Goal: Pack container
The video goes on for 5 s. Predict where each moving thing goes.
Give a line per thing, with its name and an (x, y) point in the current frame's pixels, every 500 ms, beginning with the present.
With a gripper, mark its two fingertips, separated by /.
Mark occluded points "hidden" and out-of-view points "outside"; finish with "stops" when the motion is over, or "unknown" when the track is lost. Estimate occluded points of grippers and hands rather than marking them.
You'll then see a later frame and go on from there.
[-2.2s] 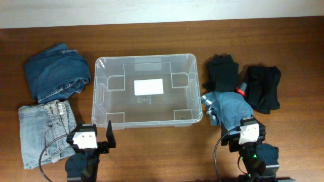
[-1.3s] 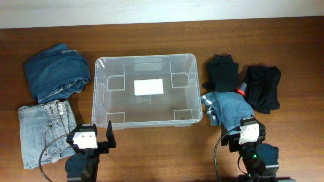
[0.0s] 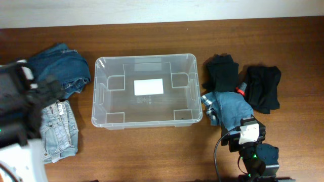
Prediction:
light blue folded jeans: (48, 133) (48, 133) (48, 133) (48, 133) (53, 128) (54, 124) (49, 81) (108, 55) (155, 67) (156, 91) (160, 93)
left gripper: (50, 76)/(63, 92) (27, 123)/(23, 126) (32, 124)/(27, 128) (36, 125)/(31, 129) (38, 121)/(33, 124) (38, 117)/(33, 120) (36, 77)/(32, 81) (101, 50)/(98, 55) (157, 53)/(155, 58) (165, 70)/(163, 75) (165, 75)/(162, 80)

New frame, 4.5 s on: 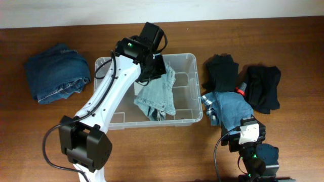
light blue folded jeans: (156, 91) (160, 93) (164, 95) (158, 95) (153, 96) stops
dark blue folded jeans: (57, 73) (57, 73) (57, 73) (57, 73) (57, 73) (57, 73) (58, 73) (60, 75) (72, 66) (109, 44) (161, 61)
left gripper: (165, 70)/(163, 75) (165, 75)/(162, 80) (163, 80)/(160, 84) (114, 67)/(114, 74) (65, 54)/(67, 64) (44, 70)/(42, 77) (39, 85)/(34, 89) (42, 83)/(38, 87) (55, 66)/(51, 70) (101, 40)/(98, 46) (159, 58)/(157, 64)

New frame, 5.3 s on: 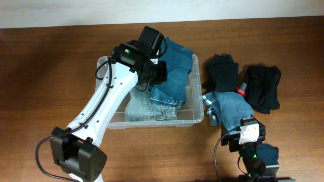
light blue folded jeans: (152, 96) (149, 101) (148, 103) (147, 104) (145, 105) (145, 103) (148, 98) (148, 98) (148, 96) (148, 91) (147, 87)
dark blue folded jeans: (171, 73) (157, 61) (161, 97) (148, 105) (133, 102) (135, 101) (137, 95) (137, 95) (138, 93) (137, 89) (135, 86)
clear plastic bin: (148, 91) (146, 95) (146, 97) (145, 98) (143, 99) (144, 97) (146, 92) (146, 92) (146, 90) (145, 86) (144, 82)
left gripper: (167, 74)/(165, 79) (165, 70)/(164, 76) (166, 87)/(164, 93) (145, 96)/(142, 102) (113, 88)/(94, 99) (139, 108)/(135, 112) (133, 99)/(129, 104) (114, 62)/(112, 72) (107, 70)/(104, 76) (100, 64)/(99, 73) (83, 51)/(87, 65)

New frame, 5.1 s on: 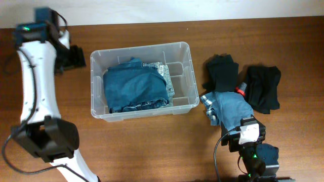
plain black folded garment: (222, 74) (222, 74) (222, 74) (222, 74) (220, 71) (213, 61) (206, 50) (129, 81) (122, 92) stops
left gripper: (81, 50)/(85, 64) (64, 28)/(71, 50) stops
right gripper: (222, 122)/(252, 115) (223, 111)/(251, 106) (227, 82)/(246, 75) (231, 56)/(233, 43) (225, 61)/(222, 54) (219, 55)/(217, 48) (213, 48)/(212, 43) (133, 73)/(131, 68) (127, 84)/(124, 79) (123, 93)/(118, 87) (152, 75)/(147, 67)

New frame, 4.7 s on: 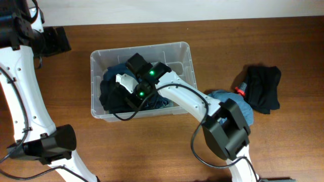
black garment with red trim: (261, 89) (261, 89) (261, 89) (260, 90) (246, 64) (214, 52) (176, 63) (155, 70) (157, 69) stops
blue garment with plaid trim: (228, 111) (228, 111) (228, 111) (228, 112) (225, 113) (224, 114) (224, 114) (224, 114) (224, 114) (222, 114) (231, 82)
right gripper: (120, 97)/(115, 90) (180, 57)/(175, 47) (250, 62)/(247, 51) (274, 84)/(272, 76) (254, 61)/(253, 56) (219, 49)/(218, 43) (178, 59)/(176, 54) (183, 60)/(183, 51) (230, 74)/(230, 63) (227, 107)/(224, 103) (230, 77)/(228, 74)

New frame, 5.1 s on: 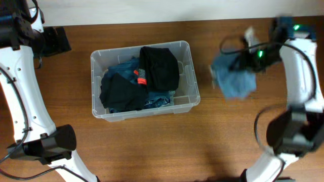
black garment with red trim: (157, 69) (157, 69) (158, 70) (164, 71) stops
blue garment with plaid trim: (233, 74) (114, 47) (126, 70) (135, 67) stops
right gripper: (232, 70)/(230, 66) (121, 49)/(119, 44) (128, 67)/(125, 62) (138, 62)/(135, 57) (133, 71)/(128, 60) (154, 58)/(148, 42) (221, 49)/(221, 19) (276, 86)/(288, 59) (241, 112)/(269, 109) (232, 118)/(260, 116) (228, 121)/(255, 119)

